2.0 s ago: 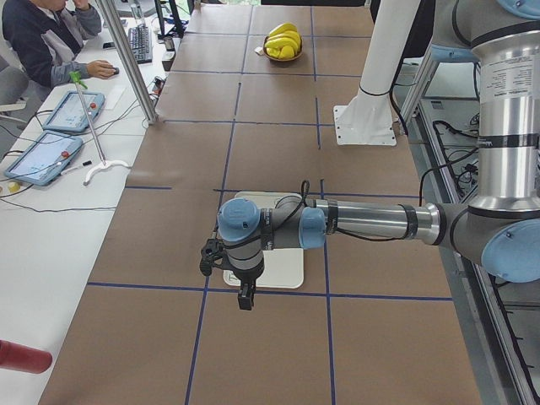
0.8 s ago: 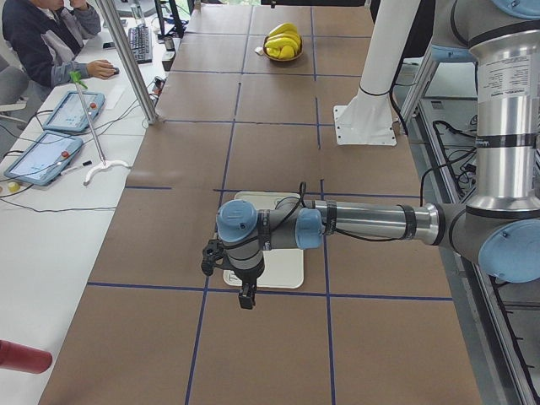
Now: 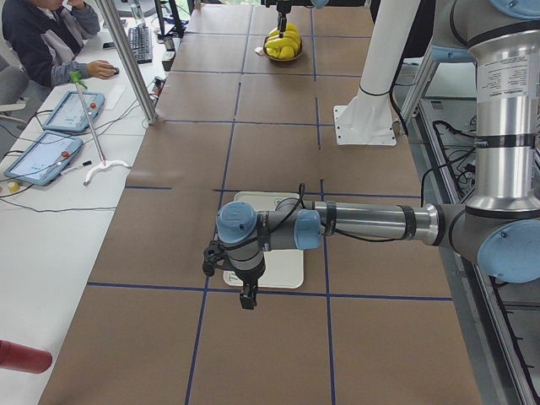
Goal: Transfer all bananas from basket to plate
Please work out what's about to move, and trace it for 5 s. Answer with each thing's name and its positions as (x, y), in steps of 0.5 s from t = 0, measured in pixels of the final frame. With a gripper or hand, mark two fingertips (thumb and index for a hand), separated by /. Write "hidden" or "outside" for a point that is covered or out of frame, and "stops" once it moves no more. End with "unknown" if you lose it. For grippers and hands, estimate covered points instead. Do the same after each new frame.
yellow banana: (285, 36) (285, 36) (285, 36) (285, 36) (284, 35) (282, 35) (276, 36) (267, 37) (264, 52) (262, 68) (260, 80)
robot's left gripper: (253, 304)/(259, 274) (254, 303)/(260, 273) (254, 302)/(260, 273) (254, 302)/(260, 272) (254, 302)/(260, 272) (253, 301)/(260, 272) (242, 288)/(252, 260) (210, 257)/(225, 232) (212, 215)/(224, 191) (222, 166)/(226, 142) (232, 130)/(232, 107)
robot's right gripper: (279, 37)/(278, 30) (285, 43)/(284, 36) (287, 47)/(285, 39) (287, 48)/(286, 42) (287, 47)/(286, 44) (286, 41)/(285, 38) (280, 37)/(279, 35) (270, 41)/(269, 40) (265, 55)/(265, 54) (263, 74)/(263, 73) (262, 85)/(262, 85)

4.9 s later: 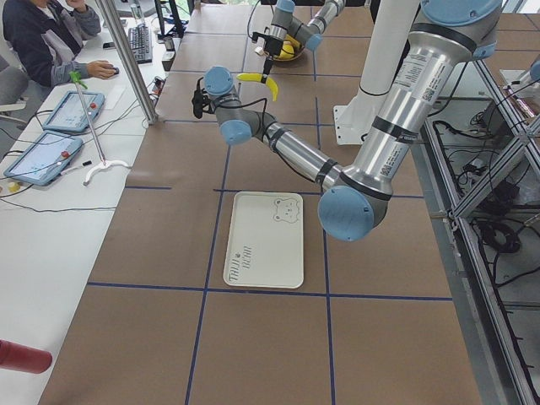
yellow banana: (260, 80) hidden hidden hidden (262, 89) (262, 89) (262, 89) (262, 89) (262, 90) (257, 102) (248, 131)
hand on the left: (67, 4)/(62, 0) (64, 6)/(60, 1) (62, 7)/(58, 1) (65, 20)/(64, 19) (71, 42)/(75, 48) (47, 5)/(49, 2) (36, 8)/(33, 2) (34, 8)/(30, 3) (35, 8)/(31, 3) (38, 8)/(34, 2) (39, 8)/(36, 2)
hand on the right: (111, 67)/(117, 70) (110, 64)/(116, 69) (109, 62)/(115, 68) (104, 56)/(111, 62) (95, 48)/(104, 52) outside outside outside outside outside outside
robot's left gripper: (230, 134)/(231, 111) (237, 113)/(238, 91) (245, 103)/(245, 82) (253, 100)/(251, 78) (257, 100)/(256, 80) (257, 96)/(256, 84) (257, 94)/(256, 86) (257, 93)/(257, 85) (257, 94)/(256, 86) (251, 100)/(250, 92) (237, 130)/(235, 123)
robot's right gripper: (262, 84)/(262, 84) (262, 88)/(262, 89) (267, 93)/(266, 94) stops

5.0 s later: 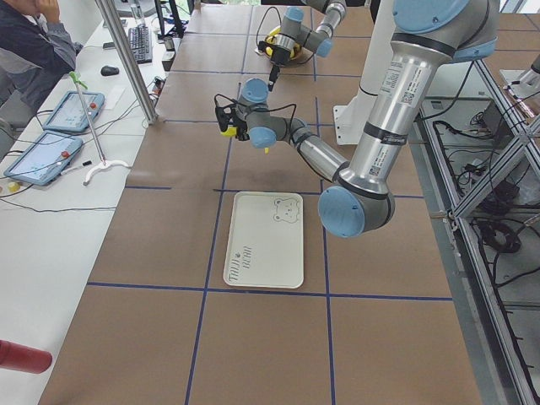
yellow banana: (247, 134) (253, 168) (255, 200) (253, 230) (252, 258) (259, 265) stops
robot's left gripper: (237, 134)/(235, 126) (241, 167)/(237, 160) (247, 220)/(243, 213) (241, 247)/(237, 240) (241, 266)/(237, 259) (252, 273)/(246, 258) (240, 243)/(234, 219) (230, 209)/(228, 184) (231, 205)/(230, 180) stops
robot's right gripper: (268, 92)/(269, 93) (266, 82)/(268, 78) (265, 75)/(268, 69) (265, 75)/(268, 69) (266, 73)/(269, 67) (266, 72)/(269, 67) (267, 66)/(270, 59) (277, 52)/(276, 42) (285, 39)/(282, 28) (288, 27)/(282, 18) (288, 20)/(280, 12)

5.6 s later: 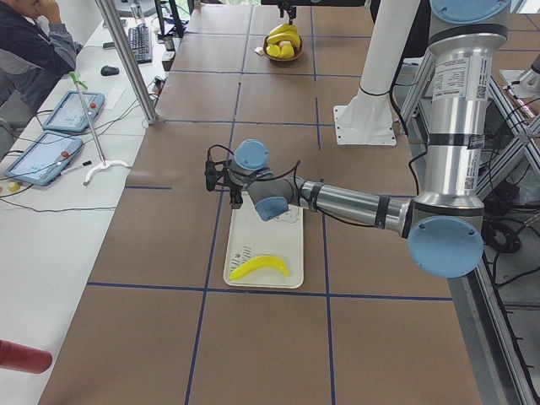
yellow banana: (283, 30) (283, 30) (283, 30) (283, 30) (283, 30) (282, 29) (280, 25) (274, 23) (268, 20) (262, 18) (260, 28)
robot's left gripper: (232, 203)/(231, 179) (232, 203)/(231, 179) (232, 203)/(231, 179) (232, 204)/(231, 180) (232, 205)/(231, 180) (232, 205)/(231, 181) (234, 205)/(232, 180) (234, 204)/(232, 179) (233, 199)/(232, 175) (229, 173)/(229, 149) (233, 136)/(230, 113)
robot's right gripper: (290, 25)/(282, 18) (292, 27)/(285, 20) (294, 30)/(287, 24) (293, 31)/(288, 27) (292, 31)/(288, 29) (291, 31)/(288, 28) (290, 28)/(286, 25) (288, 20)/(285, 17) (280, 17)/(278, 13) (271, 24)/(269, 21) (268, 36)/(267, 35)

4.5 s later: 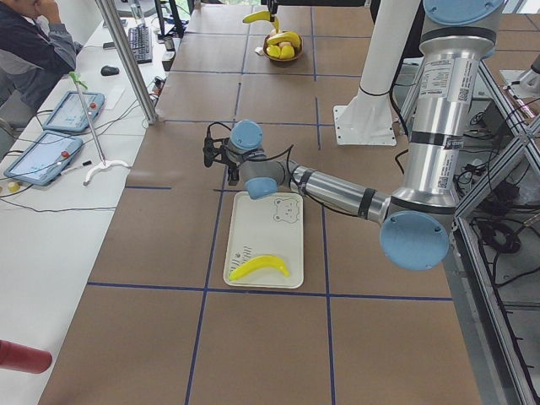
yellow banana: (262, 18) (260, 28) (258, 38) (258, 48) (261, 60) (263, 71) (265, 78) hidden hidden hidden hidden
robot's left gripper: (229, 174)/(229, 150) (233, 137)/(230, 114) (237, 113)/(233, 90) (242, 104)/(238, 81) (246, 98)/(242, 76) (251, 95)/(246, 73) (257, 92)/(251, 71) (260, 91)/(256, 73) (260, 89)/(256, 76) stops
robot's right gripper: (271, 24)/(269, 21) (268, 36)/(267, 34) (268, 47)/(267, 45) (269, 60)/(269, 59) (276, 77)/(276, 76) (279, 86)/(278, 84) (280, 89)/(279, 88) stops

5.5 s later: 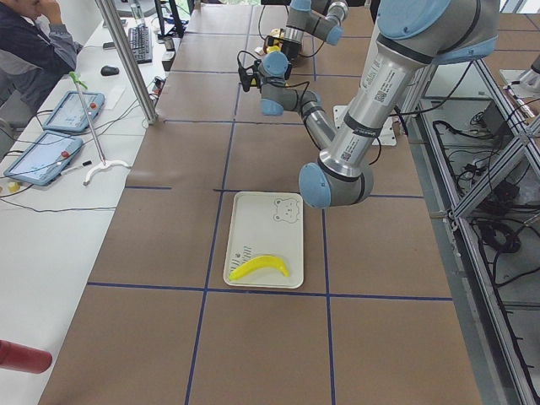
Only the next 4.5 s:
yellow banana: hidden (262, 100) (260, 113) (255, 135) (251, 157) (254, 186) (256, 215) (255, 228) (255, 241) (254, 251)
robot's left gripper: (258, 88)/(256, 79) (255, 94)/(252, 86) (240, 113)/(237, 105) (234, 128)/(229, 121) (235, 157)/(231, 151) (240, 198)/(235, 191) (242, 224)/(236, 218) (240, 249)/(234, 242) (238, 260)/(231, 251) (238, 253)/(223, 234)
robot's right gripper: (282, 88)/(279, 85) (279, 85)/(277, 82) (280, 80)/(279, 76) (271, 69)/(272, 62) (263, 53)/(264, 47) (264, 48)/(263, 41) stops

